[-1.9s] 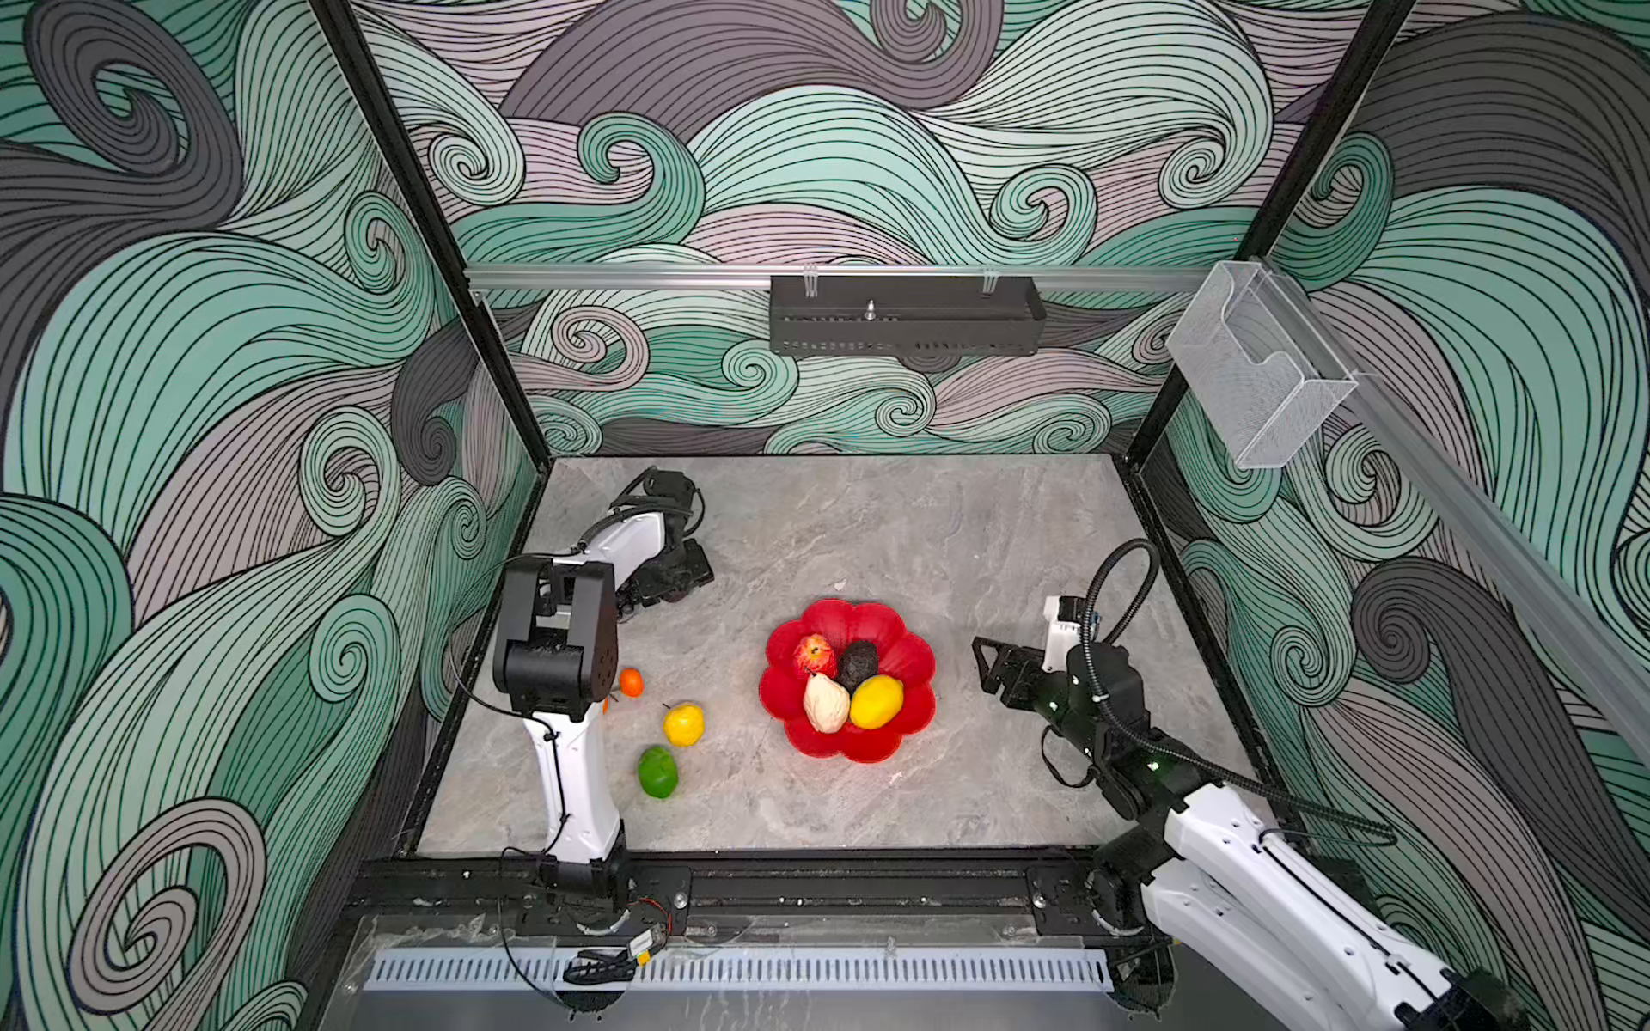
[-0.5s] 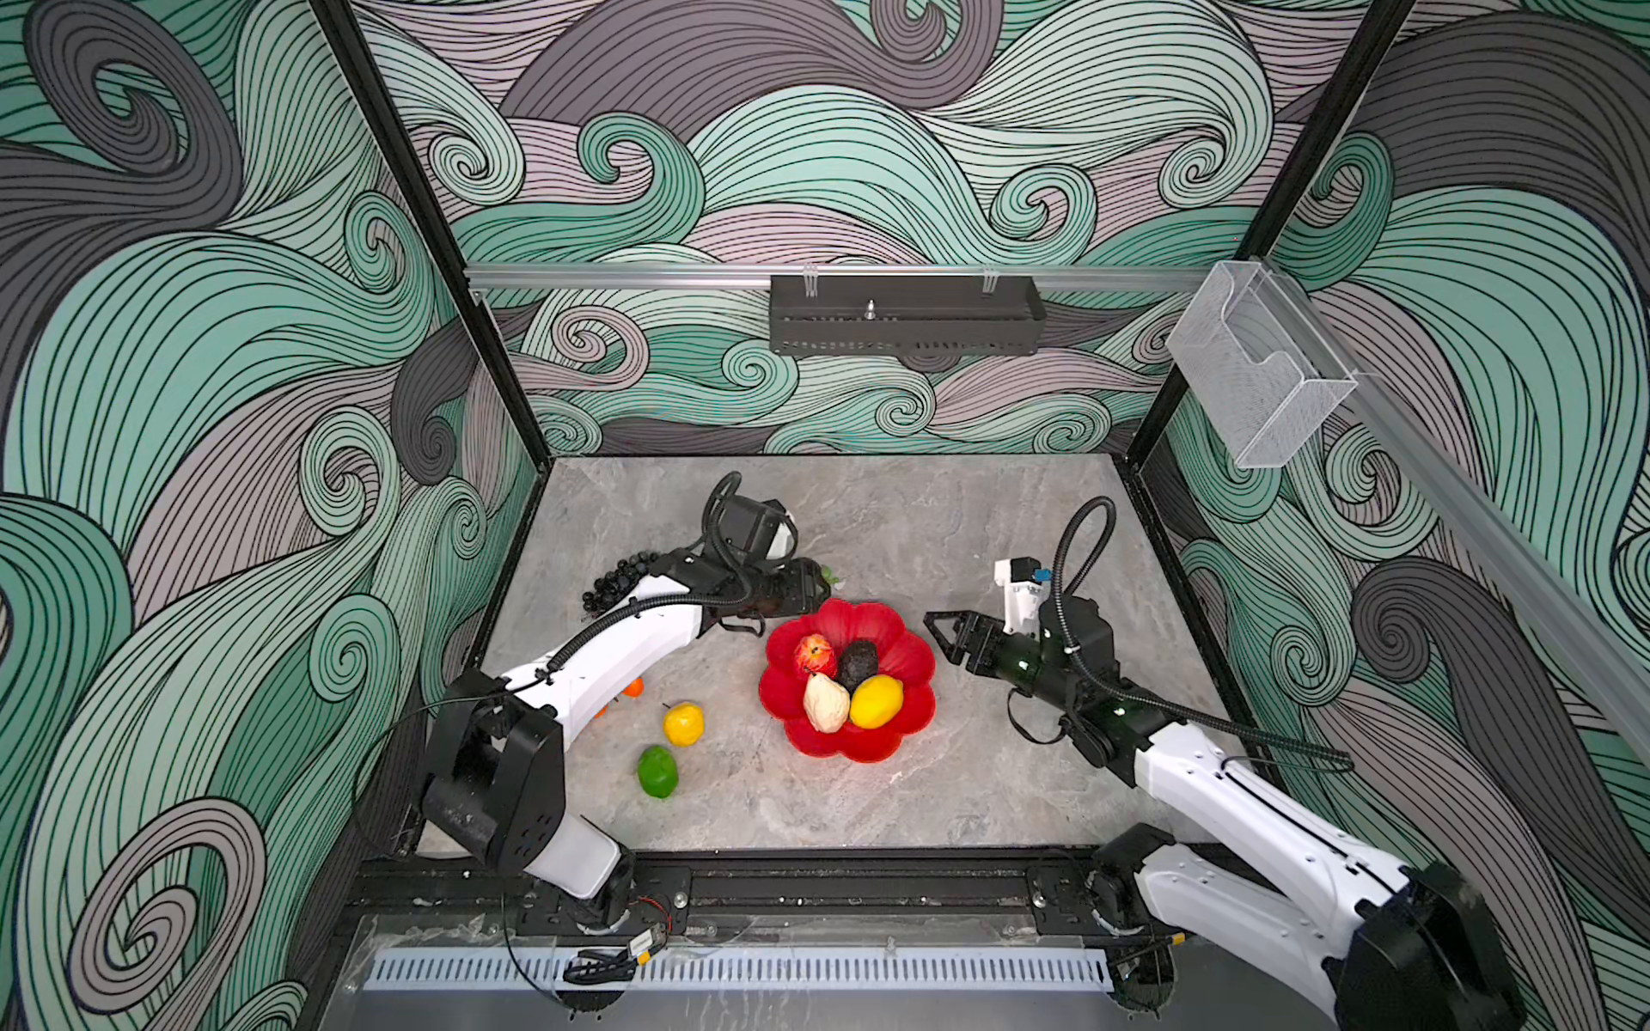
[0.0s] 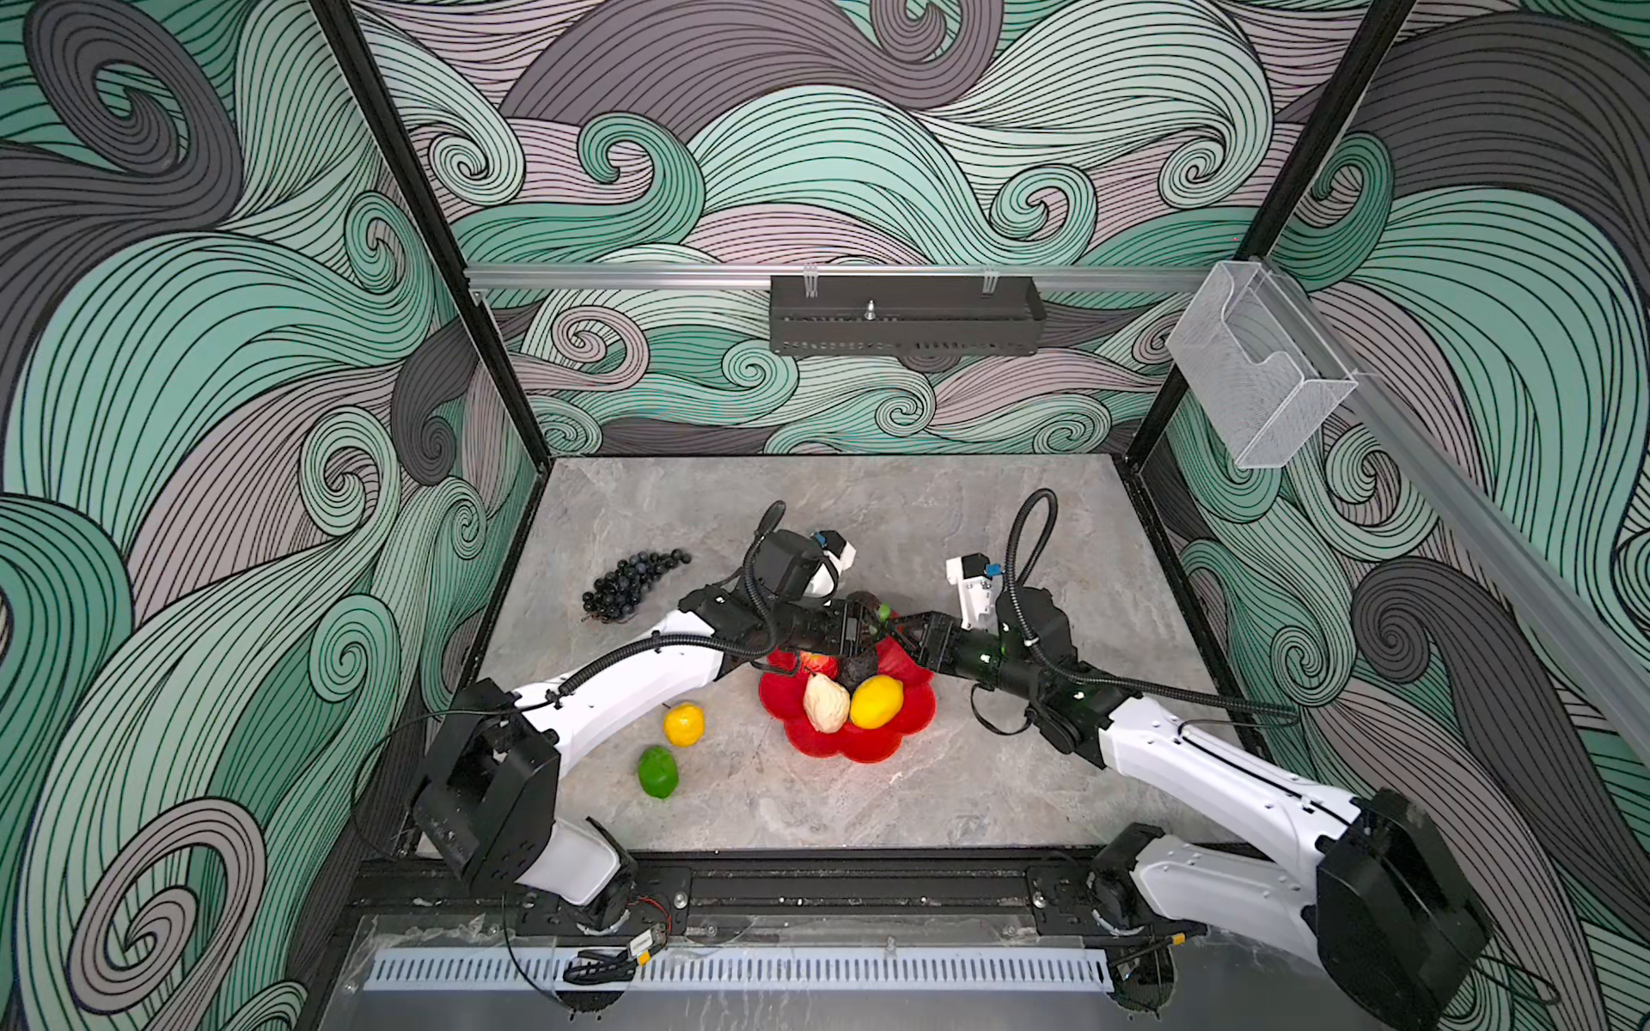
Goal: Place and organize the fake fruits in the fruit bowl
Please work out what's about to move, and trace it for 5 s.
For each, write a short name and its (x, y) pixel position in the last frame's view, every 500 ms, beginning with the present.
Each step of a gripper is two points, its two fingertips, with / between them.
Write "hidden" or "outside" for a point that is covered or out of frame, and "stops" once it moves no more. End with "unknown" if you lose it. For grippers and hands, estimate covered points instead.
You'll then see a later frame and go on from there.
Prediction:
red strawberry with green leaves: (876, 616) (879, 621) (882, 624) (892, 632) hidden hidden hidden hidden hidden hidden (897, 655)
robot's left gripper: (851, 629)/(882, 633) (856, 637)/(886, 643) (852, 641)/(887, 650) (746, 623)/(803, 633) (675, 632)/(739, 636) (672, 629)/(737, 633) (672, 629)/(737, 633) (672, 629)/(737, 633) (672, 629)/(737, 633) (676, 633)/(740, 638) (654, 672)/(718, 662)
robot's right gripper: (886, 624)/(902, 628) (890, 628)/(897, 630) (891, 633)/(894, 633) (900, 630)/(904, 630) (898, 645)/(902, 643) (902, 632)/(905, 630) (908, 639)/(911, 637) (901, 648)/(904, 645) (892, 653)/(909, 640) (899, 636)/(932, 614) (942, 658)/(995, 641)

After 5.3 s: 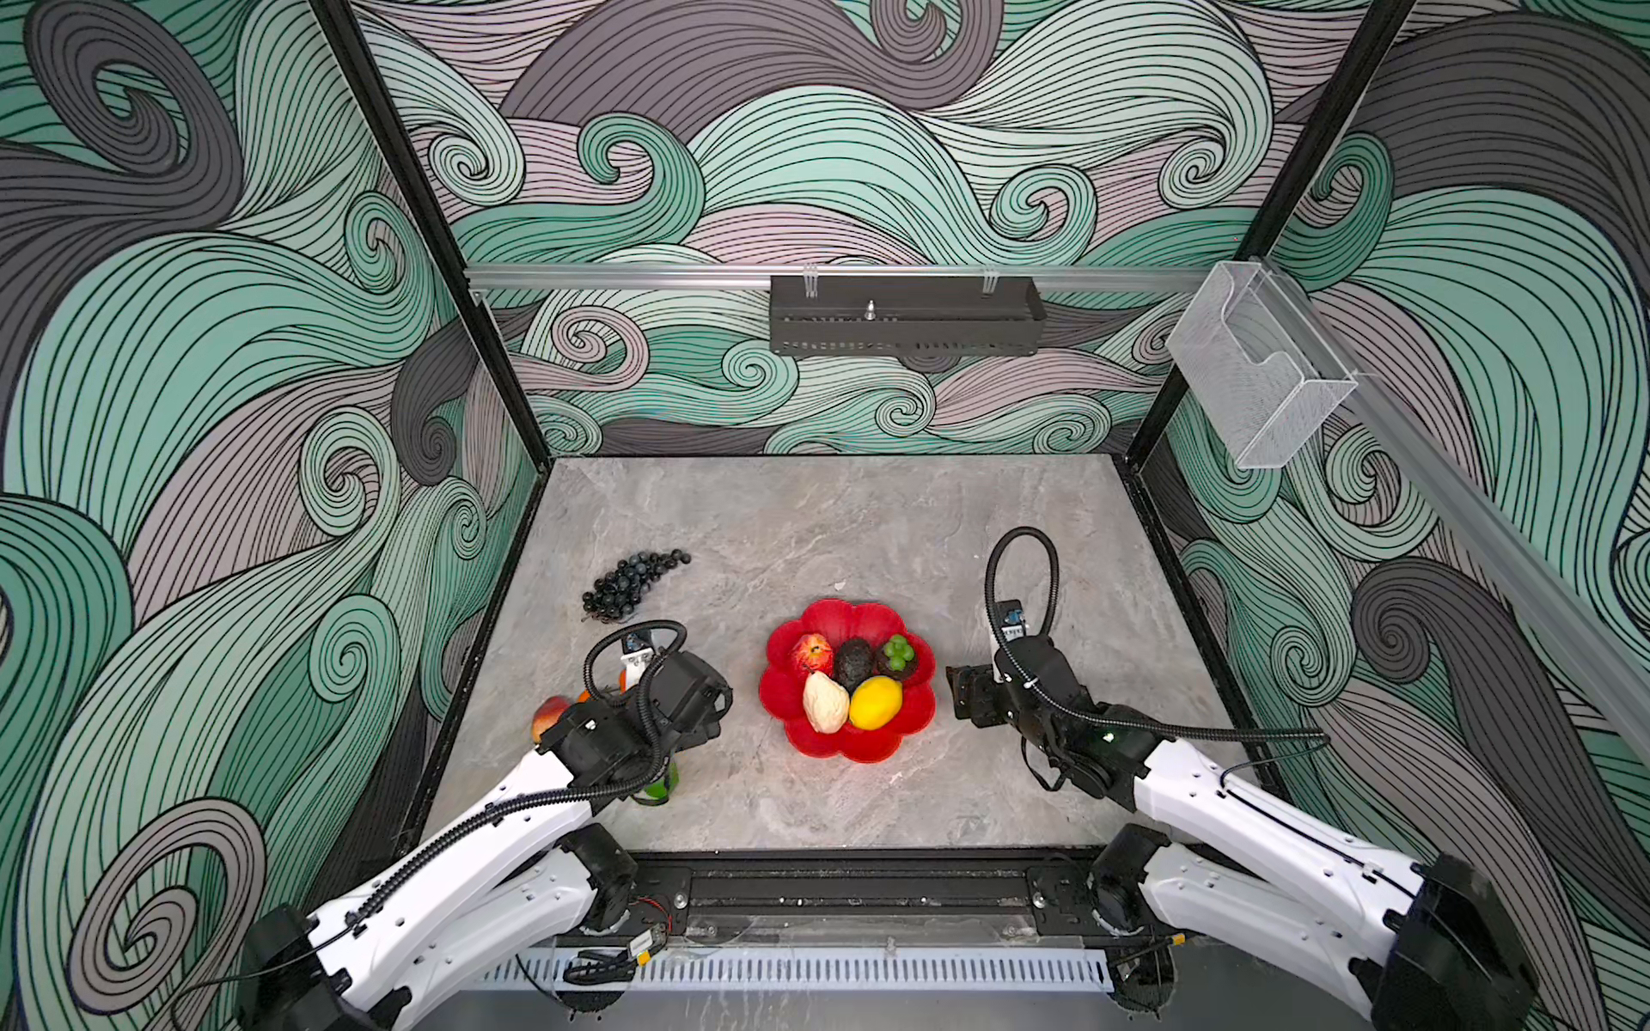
green lime: (655, 778) hidden hidden hidden (776, 624) (847, 644) (855, 681) (858, 683) (873, 678) (908, 672) (914, 688)
robot's left gripper: (639, 719)/(701, 700) (619, 785)/(678, 760) (646, 783)/(679, 769) (654, 730)/(683, 719) (754, 636)/(781, 639) (840, 647)/(861, 665) (851, 680)/(867, 704) (846, 675)/(862, 699) (817, 646)/(856, 692) (752, 621)/(808, 653) (742, 619)/(800, 648)
robot's right gripper: (948, 671)/(1000, 663) (950, 664)/(1002, 660) (950, 664)/(1002, 660) (948, 665)/(1000, 661) (934, 642)/(982, 638) (895, 661)/(933, 661) (857, 666)/(888, 667) (840, 676)/(858, 674) (858, 665)/(879, 661) (898, 662)/(922, 656) (909, 686)/(932, 680)

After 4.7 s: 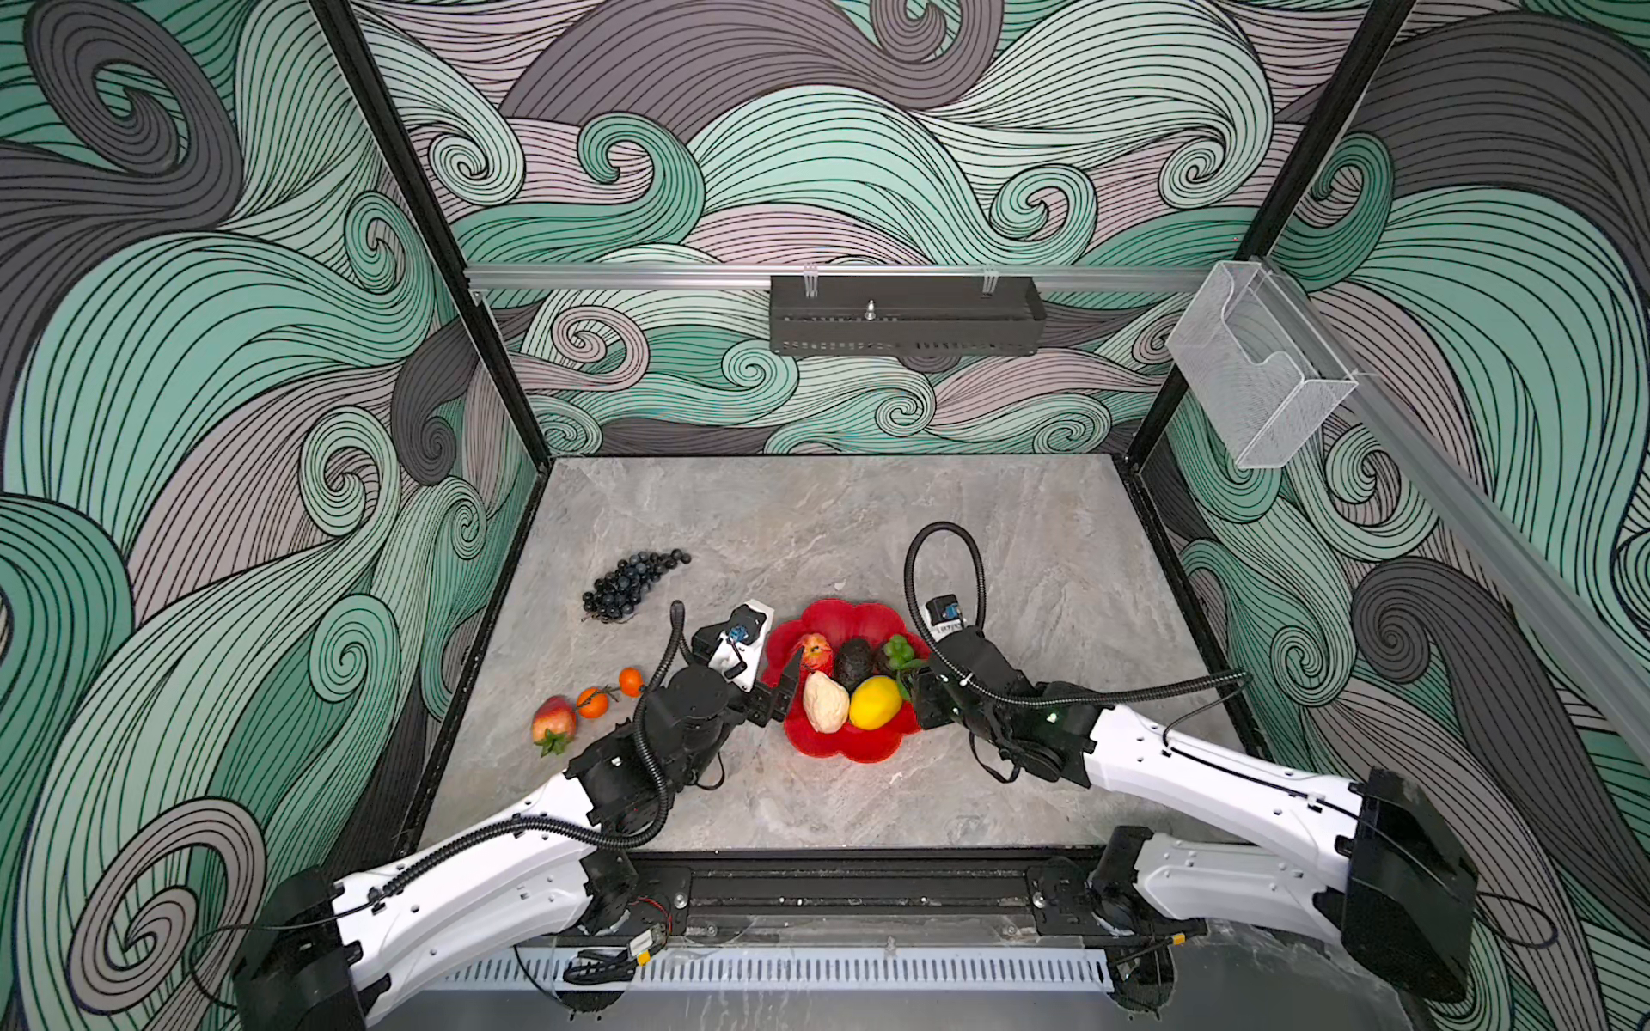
robot's left gripper: (744, 620)/(801, 649) (741, 620)/(799, 648) (740, 619)/(798, 647) (738, 619)/(796, 646) (738, 619)/(796, 646) (734, 618)/(793, 644) (714, 622)/(774, 635) (618, 678)/(684, 656) (626, 729)/(687, 701) (666, 747)/(707, 729) (682, 718)/(715, 708)
robot's right gripper: (904, 674)/(928, 668) (907, 692)/(931, 687) (896, 697)/(922, 691) (902, 691)/(933, 684) (901, 696)/(924, 691) (899, 698)/(932, 690) (935, 651)/(984, 639) (962, 677)/(1020, 671) stops

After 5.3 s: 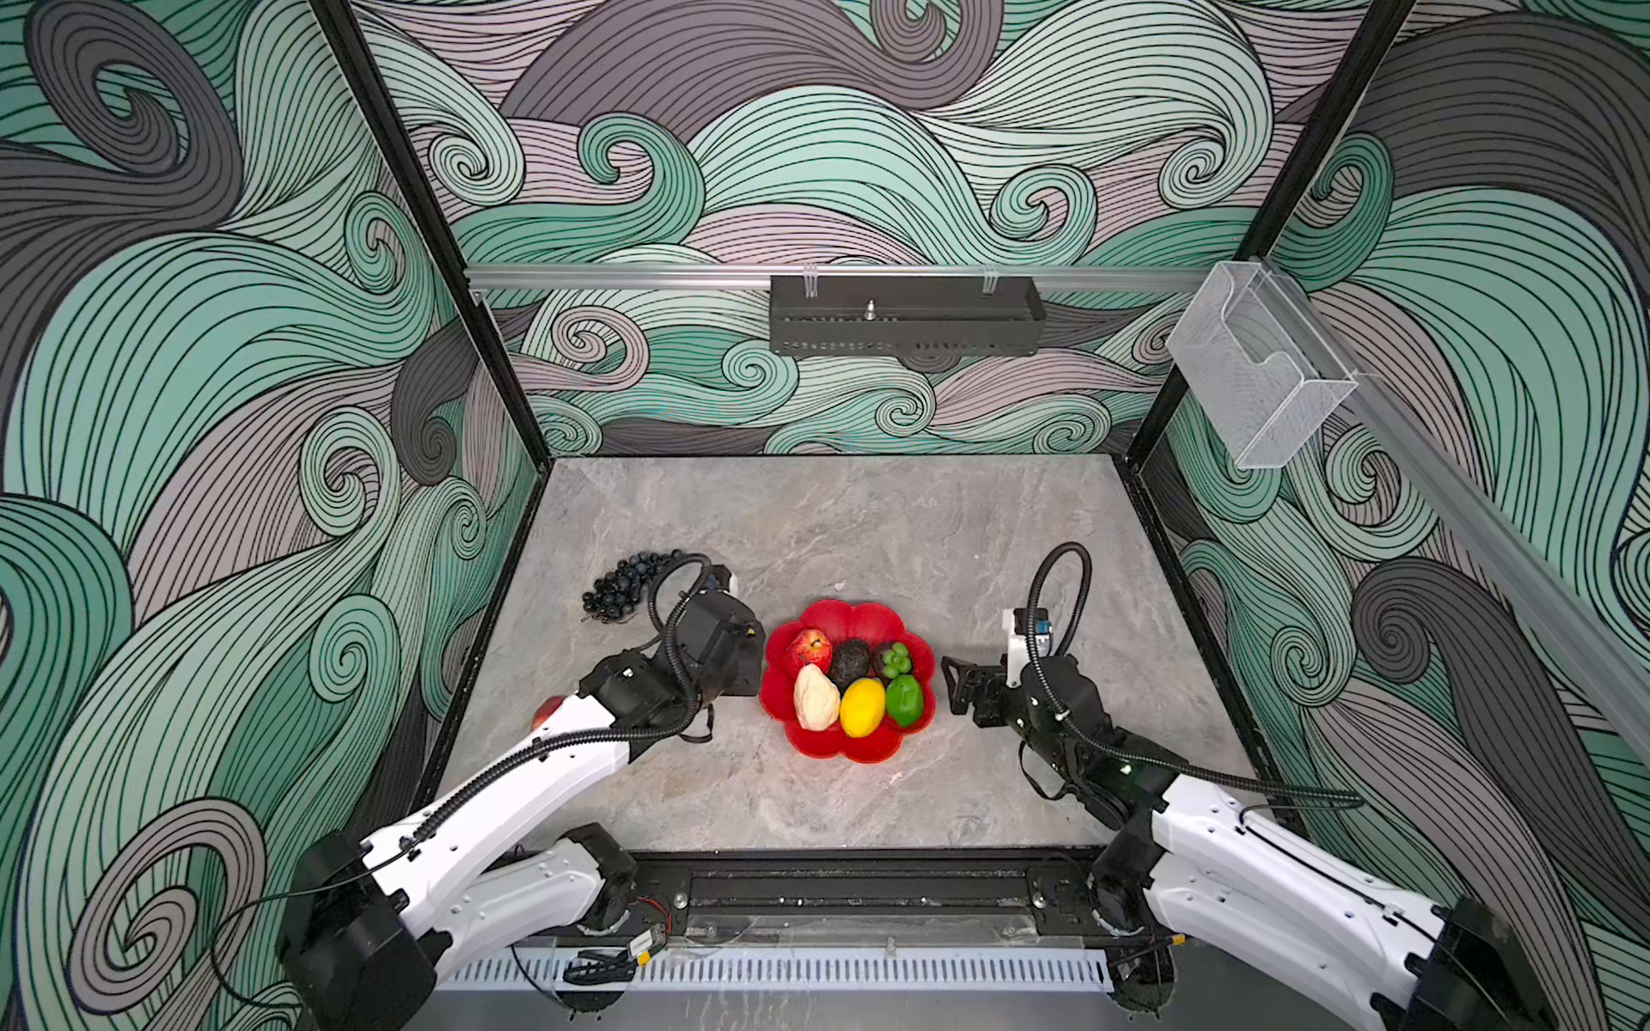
small yellow pear: hidden (804, 634) (835, 662) (845, 677) (856, 683) (867, 682) (871, 692) stops
robot's left gripper: (724, 650)/(758, 650) (785, 640)/(814, 658) (821, 660)/(844, 688) (832, 672)/(853, 704) (838, 679)/(859, 713) (810, 655)/(856, 717) (724, 623)/(792, 658) stops
robot's right gripper: (944, 661)/(1000, 658) (917, 635)/(962, 631) (866, 635)/(900, 631) (852, 647)/(877, 645) (860, 643)/(862, 643) (873, 642)/(874, 641) (864, 676)/(866, 675) (876, 697)/(877, 696) (871, 699)/(872, 698) (865, 702)/(868, 701) (858, 709)/(873, 701)

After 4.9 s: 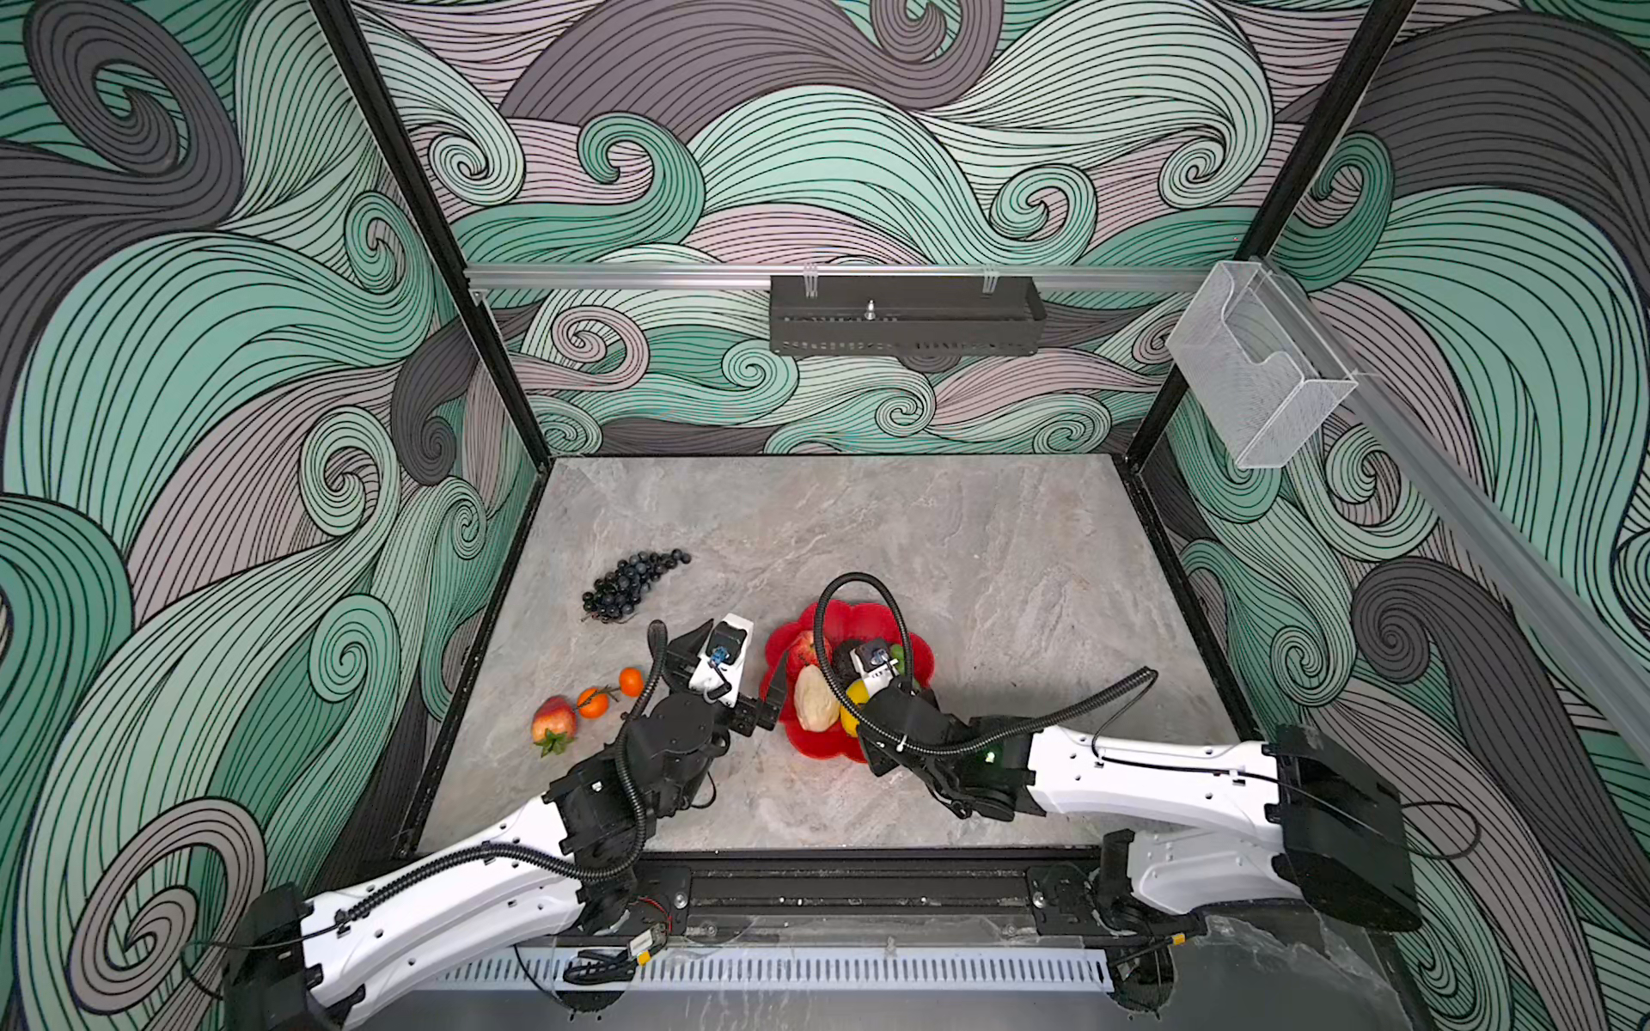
small yellow pear: (864, 696) (867, 693) (879, 680) hidden hidden hidden (779, 668) hidden hidden hidden (781, 686)
robot's left gripper: (715, 623)/(785, 653) (715, 623)/(784, 652) (714, 623)/(784, 652) (714, 623)/(784, 652) (713, 622)/(783, 651) (708, 622)/(779, 648) (632, 628)/(711, 627) (610, 639)/(689, 630) stops
robot's right gripper: (859, 708)/(872, 701) (865, 704)/(867, 703) (872, 638)/(873, 637) (846, 629)/(848, 628) (833, 634)/(834, 634) (832, 635)/(834, 634) (778, 628)/(779, 626) (752, 653)/(753, 652) (757, 658)/(761, 654) (760, 666)/(776, 653) (822, 650)/(862, 622)

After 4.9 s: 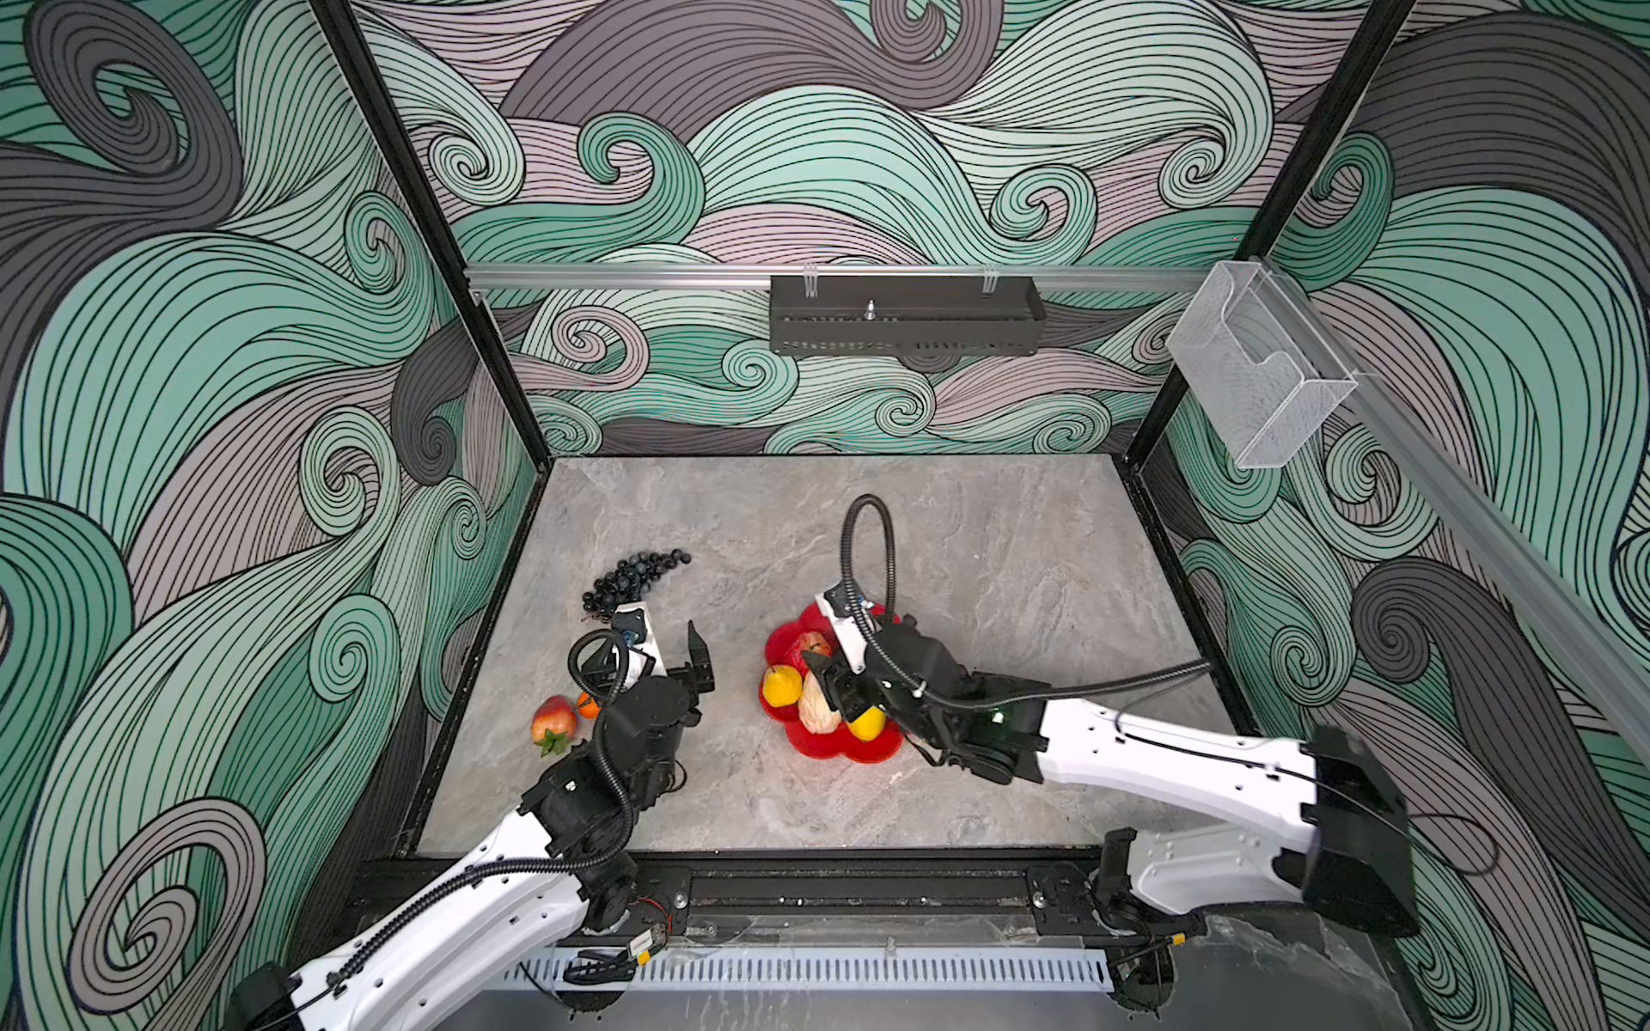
robot's left gripper: (617, 638)/(691, 626) (581, 684)/(649, 650) (519, 767)/(563, 704) (543, 778)/(567, 719) (555, 750)/(575, 704) (574, 739)/(602, 693) (536, 755)/(570, 693) (540, 726)/(565, 680) (555, 721)/(579, 681) (544, 731)/(572, 676) (552, 713)/(566, 681)
robot's right gripper: (803, 653)/(840, 625) (935, 664)/(987, 648) (938, 671)/(990, 662) (939, 668)/(990, 660) (939, 667)/(991, 659) (938, 673)/(990, 666) (935, 672)/(987, 666) (939, 668)/(992, 662) (938, 677)/(992, 672) stops

